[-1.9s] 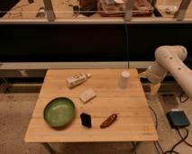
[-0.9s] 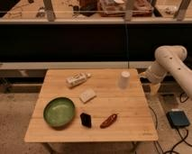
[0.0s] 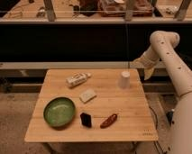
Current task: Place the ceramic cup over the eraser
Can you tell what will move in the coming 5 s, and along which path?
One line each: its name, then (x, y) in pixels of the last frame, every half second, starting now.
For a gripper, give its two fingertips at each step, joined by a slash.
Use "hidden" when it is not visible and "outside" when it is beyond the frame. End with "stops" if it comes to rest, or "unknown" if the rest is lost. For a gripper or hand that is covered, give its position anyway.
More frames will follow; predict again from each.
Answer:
robot's right gripper: (145, 79)/(134, 65) (139, 75)/(128, 62) (133, 76)/(122, 64) (133, 77)/(122, 65) (132, 79)/(121, 67) (132, 79)/(121, 68) (132, 81)/(121, 70) (131, 81)/(120, 70) (131, 82)/(119, 72) (128, 83)/(119, 75) (125, 80)/(122, 78)

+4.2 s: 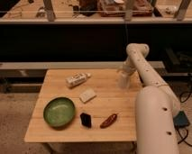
white ceramic cup: (124, 80) (124, 80) (123, 80) (123, 80) (122, 80) (122, 80) (122, 79) (121, 79) (118, 83) (114, 86) (111, 90)
robot's right gripper: (130, 83)/(118, 73) (127, 82)/(120, 76) (124, 79)/(123, 78) (124, 79)/(123, 78) (124, 79)/(123, 78) (124, 78)/(123, 77) (123, 76)/(122, 75) (121, 76)/(120, 75) (115, 80)/(114, 79) (106, 84)/(105, 83) (104, 87)/(103, 87)

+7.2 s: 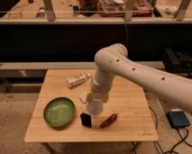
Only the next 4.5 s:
white ceramic cup: (95, 105) (91, 107) (88, 108) (87, 111) (87, 113) (87, 116) (87, 118) (86, 116) (85, 117) (85, 120)
robot's right gripper: (95, 100)/(94, 100) (90, 100)/(89, 100) (87, 103)/(86, 103) (87, 105)/(85, 105) (87, 107)/(85, 107) (89, 108)/(82, 109) (86, 112)/(84, 113) (87, 110)/(80, 110) (89, 111)/(77, 112) (94, 111)/(72, 113)

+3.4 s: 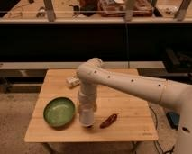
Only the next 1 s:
white ceramic cup: (87, 116) (85, 116) (85, 120)
robot's right gripper: (87, 110)/(82, 111) (89, 110)/(77, 111) (94, 112)/(73, 114)

